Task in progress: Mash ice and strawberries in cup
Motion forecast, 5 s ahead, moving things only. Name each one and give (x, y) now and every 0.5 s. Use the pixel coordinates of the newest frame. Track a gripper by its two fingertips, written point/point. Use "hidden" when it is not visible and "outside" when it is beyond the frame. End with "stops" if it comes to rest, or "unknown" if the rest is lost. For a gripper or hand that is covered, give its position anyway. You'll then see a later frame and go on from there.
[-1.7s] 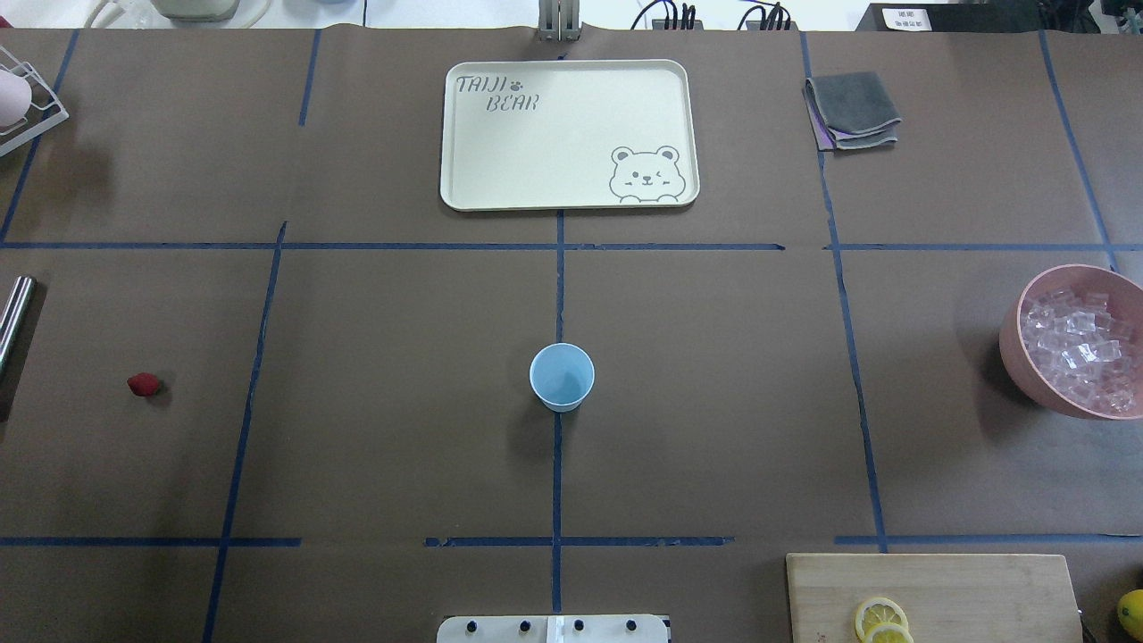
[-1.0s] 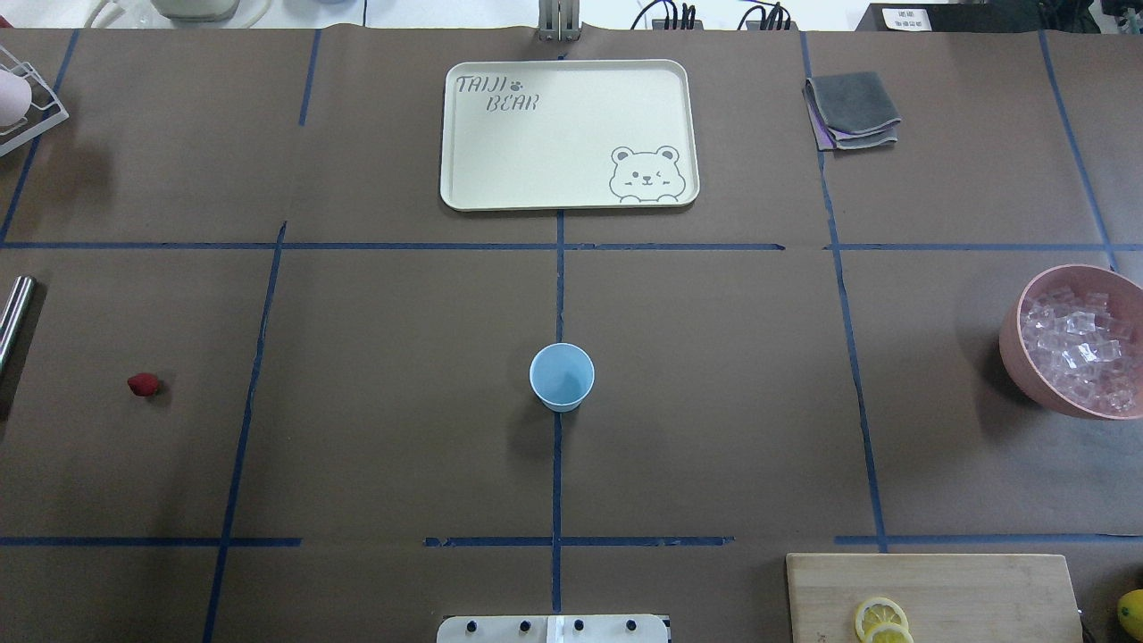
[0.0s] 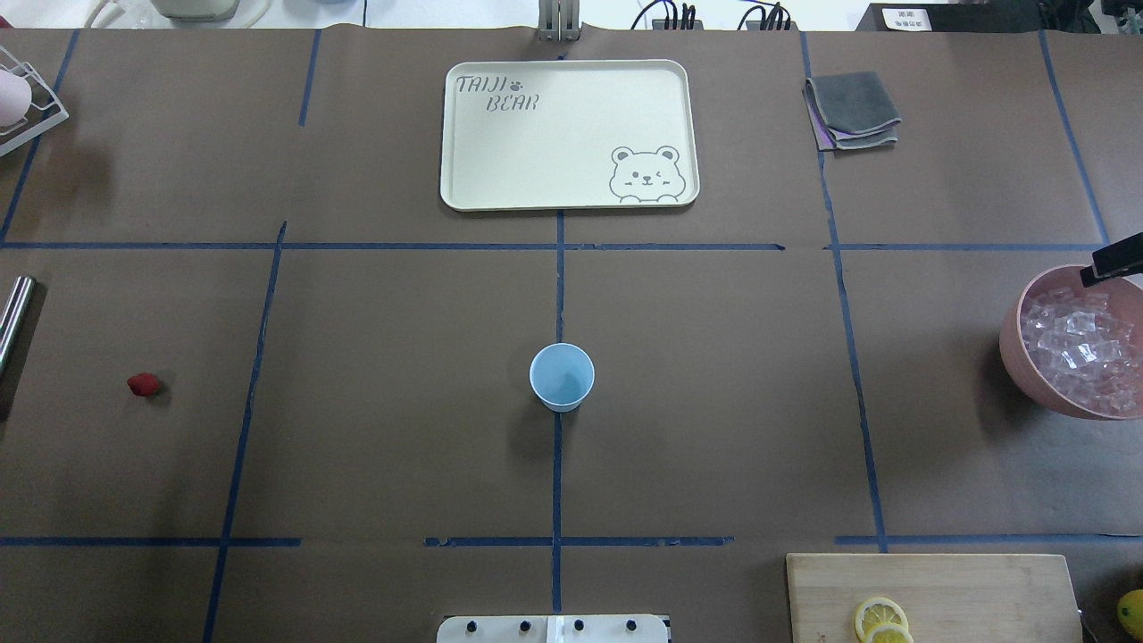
clear ice cube: (1063, 321) (1063, 321) (1063, 321) (1063, 320) (1064, 315) (1020, 279) (964, 235) (825, 237) hidden hidden hidden
robot's right gripper: (1087, 278)/outside (1063, 306)/(1124, 303) (1056, 320)/(1111, 316) (1058, 320)/(1097, 318) (1062, 315)/(1082, 313) (1063, 285)/(1081, 284) (1000, 219)/(1017, 218) (806, 222)/(826, 222) (630, 277)/(651, 278) (550, 327)/(570, 329) (552, 348)/(572, 349)

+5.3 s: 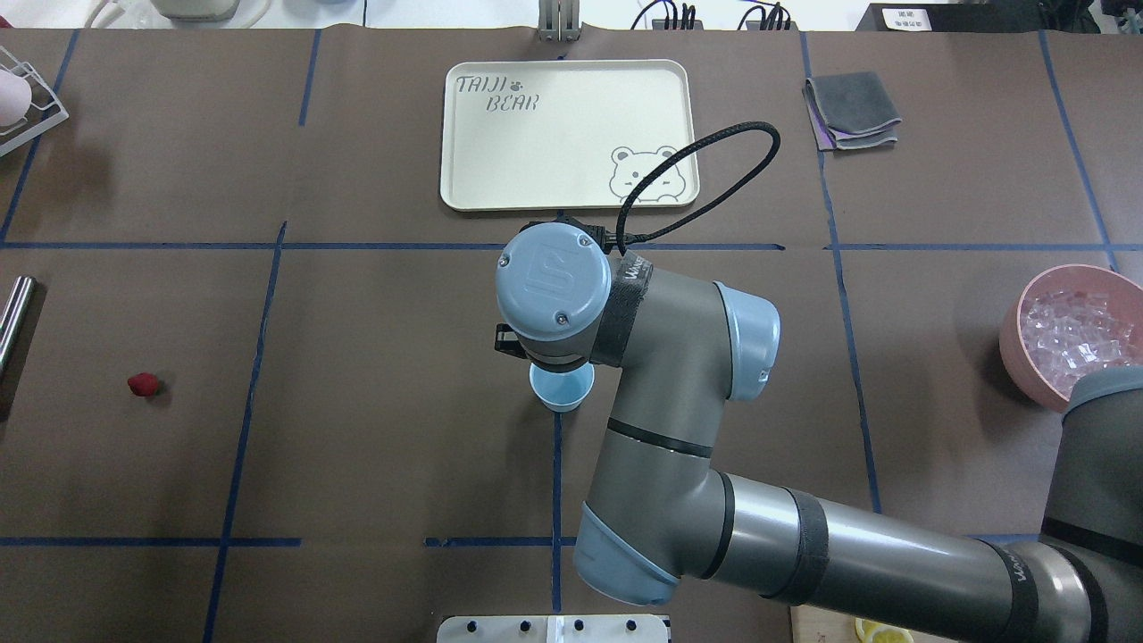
robot's right gripper: (552, 355)/(572, 357) (522, 364)/(587, 370) (598, 303)/(673, 311) (811, 272)/(890, 268) (989, 299)/(1060, 287) (1046, 338)/(1101, 320) (1059, 358)/(1103, 335) (1065, 363)/(1102, 345) stops

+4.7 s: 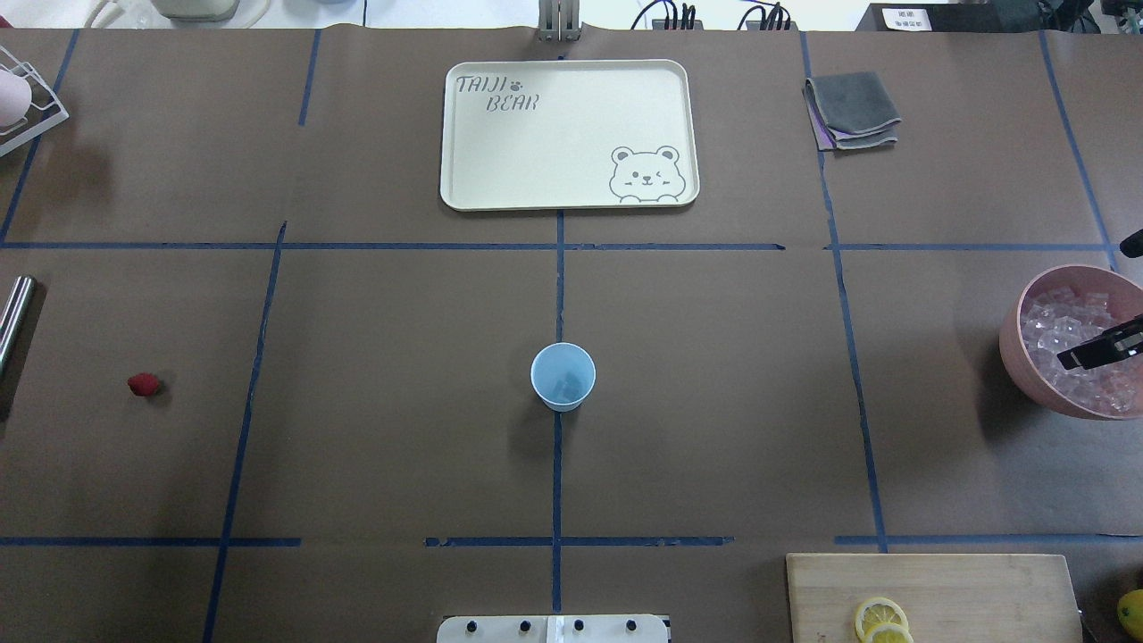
clear ice cube: (1066, 368) (1066, 368) (1066, 368) (1066, 368) (1066, 368) (1066, 366) (1066, 362) (1063, 358) (943, 315) (822, 272) (640, 306)
robot's right gripper: (1063, 361)/(1097, 345) (1063, 361)/(1095, 346) (1065, 364)/(1097, 350) (1063, 365)/(1094, 352) (1063, 365)/(1092, 353) (1063, 367)/(1085, 357) (1066, 365)/(1078, 359) (1065, 355)/(1077, 349) (1017, 287)/(1033, 285) (828, 251)/(846, 251) (638, 301)/(657, 302)

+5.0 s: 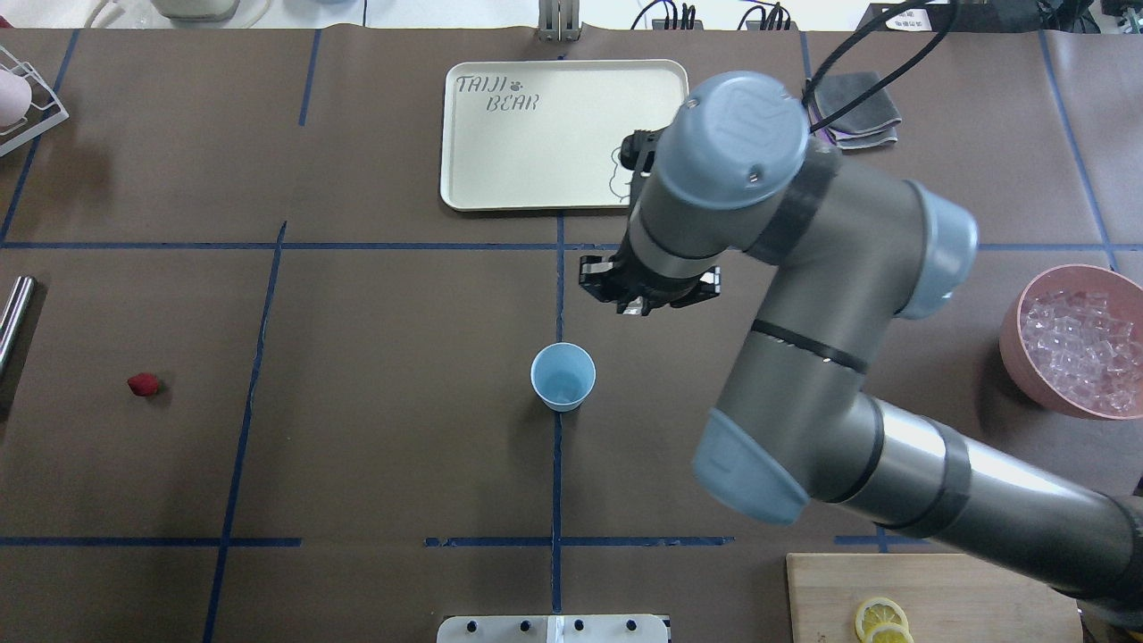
clear ice cube: (630, 309) hidden hidden (555, 388) stops
robot's right gripper: (631, 303)/(649, 305) (551, 350)/(569, 352) (548, 363)/(567, 365) (522, 364)/(589, 369) (611, 299)/(688, 306) (801, 276)/(878, 268) (1014, 303)/(1091, 276) (1087, 341)/outside (1091, 360)/outside (1083, 373)/(1136, 350) (1081, 375)/(1123, 354)

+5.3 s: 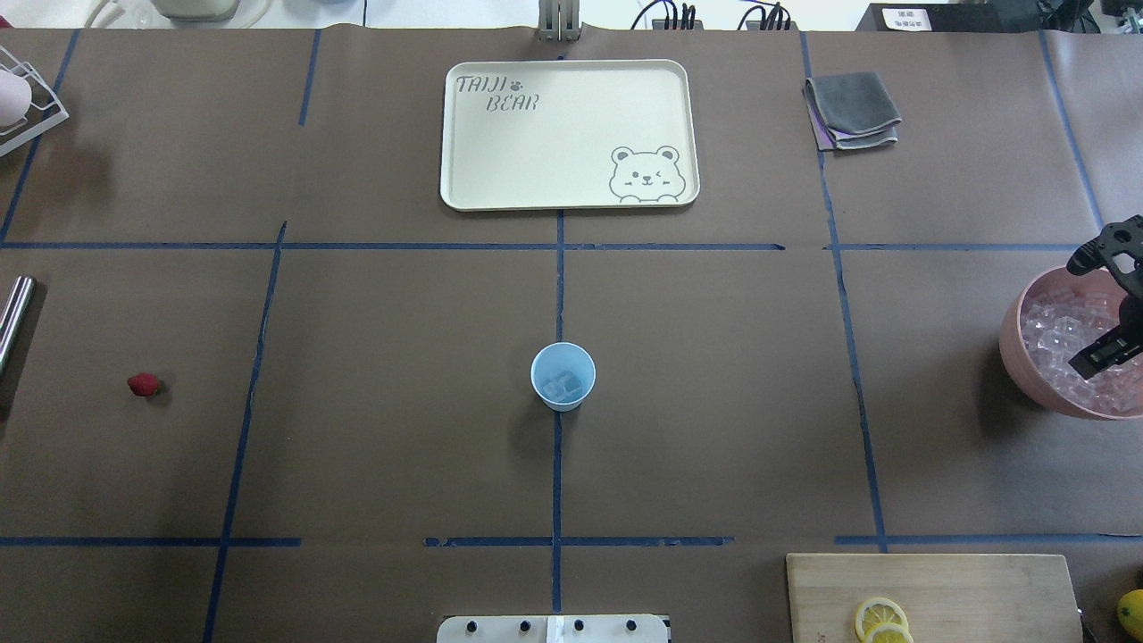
clear ice cube: (1093, 359) (1093, 359) (1093, 359) (1100, 350) (1105, 325) (997, 274) (802, 298) (666, 314) hidden hidden hidden
robot's right gripper: (1081, 371)/(1121, 349) (1084, 368)/(1122, 346) (1091, 365)/(1123, 347) (1102, 355)/(1117, 347) (1115, 327)/(1131, 319) (997, 250)/(1015, 247) (779, 264)/(798, 265) (626, 323)/(645, 325) (572, 364)/(590, 367) (555, 368)/(572, 371) (535, 368)/(587, 374)

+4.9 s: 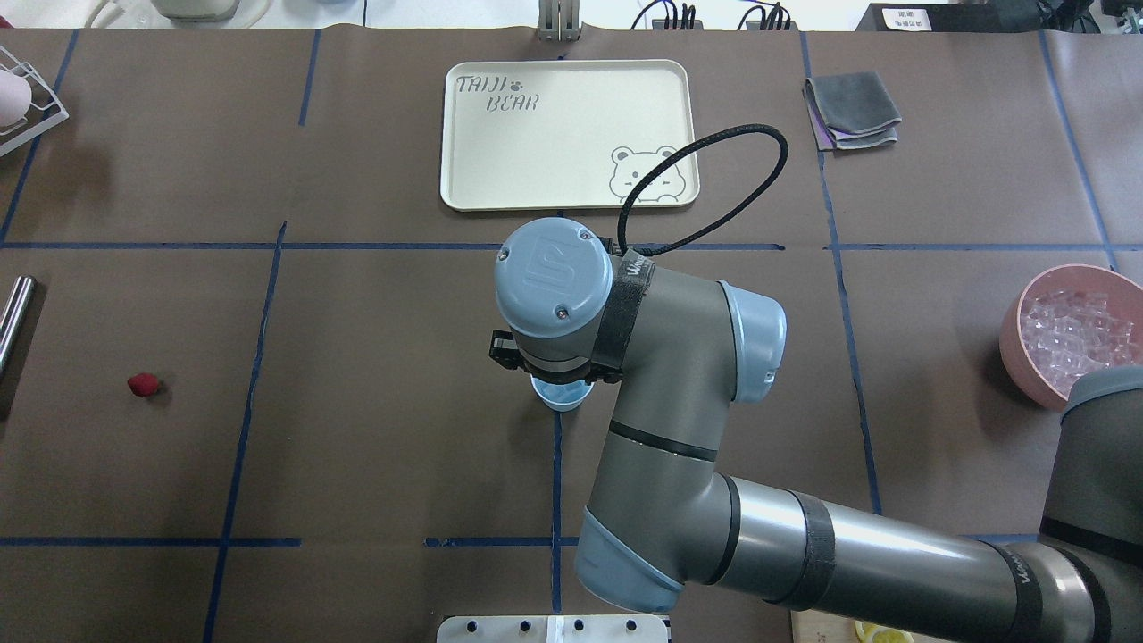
robot's left gripper: outside outside outside outside outside outside outside/(5, 279) (52, 312)/(111, 329) (101, 346)/(162, 361) (104, 362)/(164, 378) (112, 371)/(162, 384)
robot's right gripper: (541, 370)/(583, 376) (538, 313)/(614, 326) (708, 202)/(785, 206) (999, 169)/(1073, 154) outside outside stops

